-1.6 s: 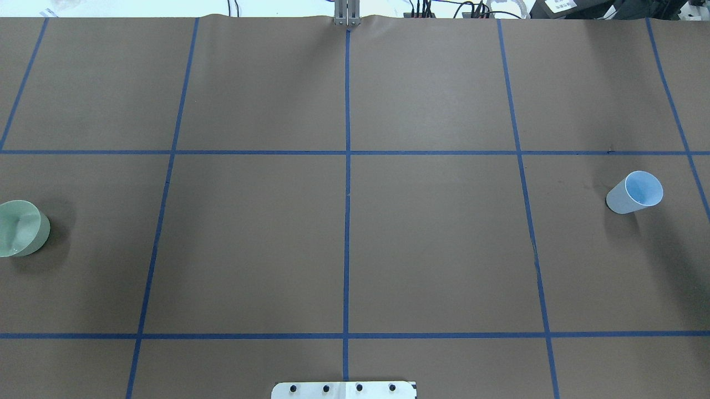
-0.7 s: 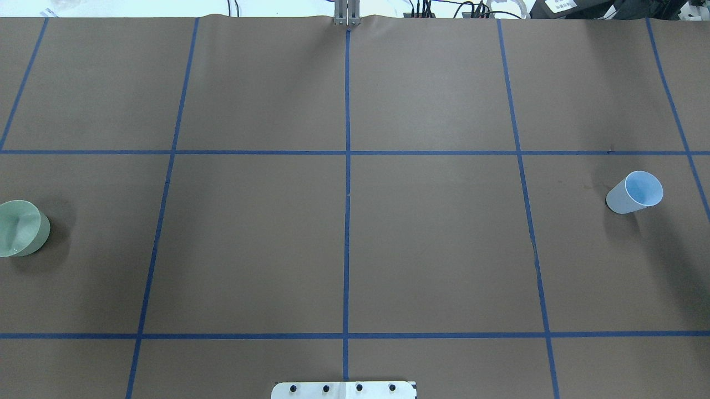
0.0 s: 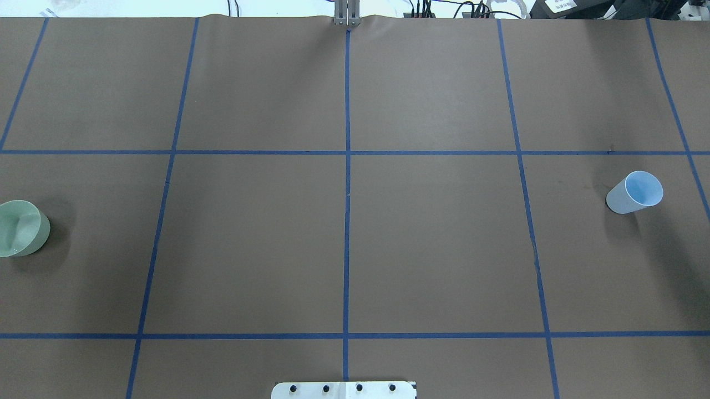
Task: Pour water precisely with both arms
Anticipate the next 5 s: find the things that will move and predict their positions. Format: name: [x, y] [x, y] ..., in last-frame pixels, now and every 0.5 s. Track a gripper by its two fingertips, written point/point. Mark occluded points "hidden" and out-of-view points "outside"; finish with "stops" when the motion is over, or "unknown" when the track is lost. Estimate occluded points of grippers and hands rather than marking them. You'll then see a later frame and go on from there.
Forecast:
pale green bowl: [18, 228] [18, 228] [18, 228] [18, 228] [18, 228] [18, 228] [18, 228] [18, 228] [18, 228] [29, 221] [66, 191]
robot's left gripper: outside outside outside outside outside outside outside/[2, 217] outside/[0, 226] outside outside [62, 182]/[63, 182]

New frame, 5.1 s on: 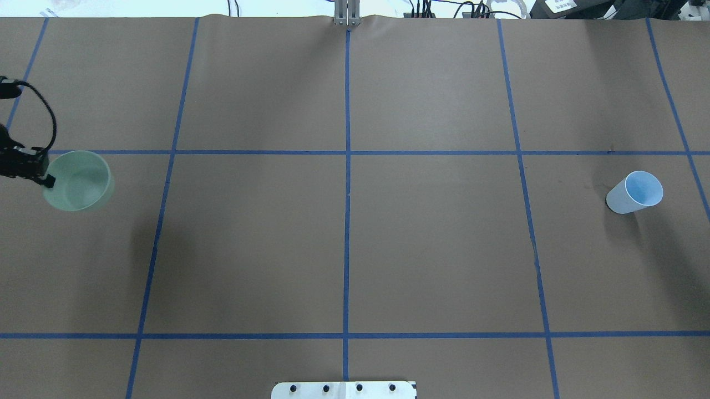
pale green bowl: [78, 181] [176, 189] [274, 197] [344, 203] stops
robot's left gripper: [100, 179]/[102, 179] [256, 194]/[257, 194] [307, 200]/[308, 200] [318, 207]/[319, 207] [321, 209]/[322, 208] [315, 208]/[329, 206] [267, 185]/[309, 175] [223, 176]/[266, 164] stops
robot's right gripper: outside outside outside outside outside outside [703, 136]/outside [679, 172]/outside [677, 189]/[706, 175] [676, 206]/[706, 188] [659, 217]/[689, 197]

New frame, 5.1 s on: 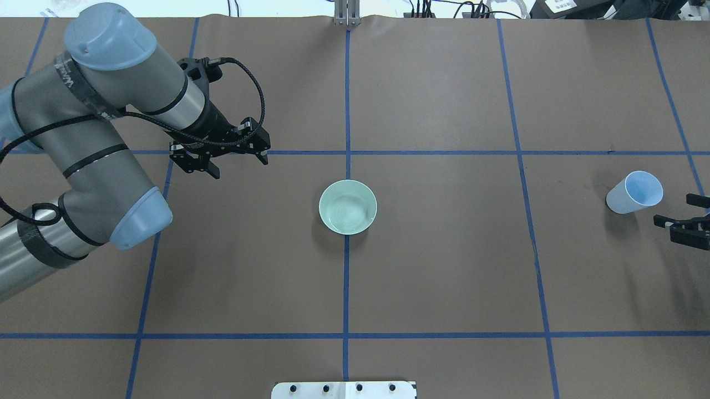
light blue cup: [635, 193] [635, 193] [635, 193] [635, 193] [634, 193] [633, 192] [623, 185] [580, 162] [496, 152] [424, 179] [386, 191]
robot's left gripper: [221, 173]/[264, 161] [219, 172]/[262, 159] [218, 170]/[262, 157] [217, 169]/[261, 156] [217, 168]/[261, 155] [216, 167]/[260, 154] [210, 159]/[254, 145] [196, 144]/[240, 131] [142, 124]/[185, 121] [110, 116]/[152, 116] [110, 118]/[152, 118]
robot's right gripper: [656, 218]/[686, 199] [640, 221]/[670, 201] [627, 214]/[656, 195] [621, 207]/[651, 188] [618, 202]/[647, 184] [619, 199]/[643, 184] [600, 186]/[622, 172] [555, 152]/[581, 138] [480, 157]/[509, 141] [402, 193]/[430, 173] [370, 204]/[391, 178]

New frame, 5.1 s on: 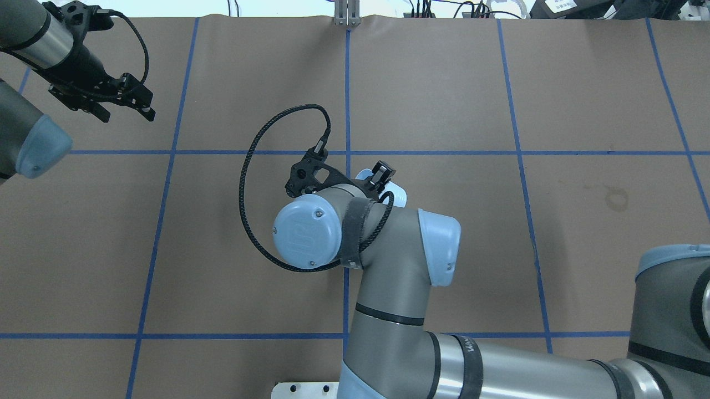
light blue cup: [379, 192] [380, 197] [384, 201] [385, 200] [386, 199] [387, 198] [421, 187] [475, 169] [542, 156] [606, 164] [635, 176]
robot's right gripper: [365, 205]/[384, 179] [366, 211]/[379, 181] [372, 213]/[382, 183] [375, 212]/[382, 181] [379, 212]/[385, 182] [373, 209]/[383, 178] [375, 202]/[397, 177] [435, 175]/[466, 157] [535, 162]/[565, 148] [604, 173]/[631, 161] [625, 184]/[651, 172]

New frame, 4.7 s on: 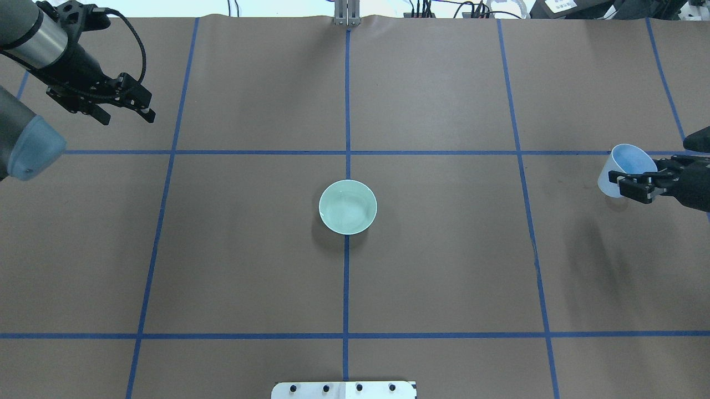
light blue cup: [627, 171] [642, 181] [647, 183] [648, 185] [644, 186] [640, 187] stops
robot's left gripper: [111, 122]/[152, 120] [109, 123]/[152, 121] [110, 123]/[152, 121] [110, 123]/[152, 122] [110, 123]/[153, 121] [110, 123]/[153, 121] [111, 122]/[153, 120] [111, 121]/[153, 119] [122, 122]/[165, 116] [207, 149]/[251, 144] [265, 183]/[307, 181]
robot's right gripper: [617, 179]/[644, 167] [628, 186]/[653, 174] [632, 188]/[658, 176] [631, 189]/[661, 176] [626, 190]/[655, 178] [622, 192]/[652, 180] [621, 193]/[654, 180] [624, 189]/[657, 175] [654, 170]/[687, 159] [686, 134]/outside outside

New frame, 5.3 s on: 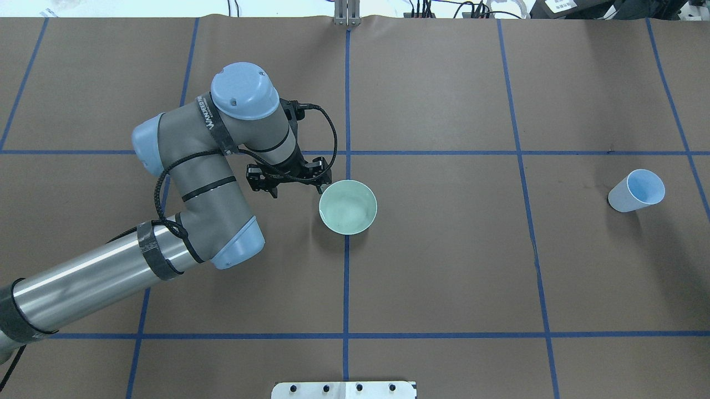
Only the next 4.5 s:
pale green bowl: [347, 207] [347, 207] [347, 207] [331, 198] [281, 173] [181, 180] [127, 187] [73, 194] [54, 199] [54, 200]
robot's left gripper: [277, 193]/[319, 189] [293, 205]/[331, 201] [307, 214]/[324, 212] [314, 204]/[315, 204] [252, 178]/[253, 178] [122, 183]/[123, 183] [52, 186]/[53, 186] [35, 193]/[36, 193] [28, 198]/[29, 198] [4, 181]/[32, 182]

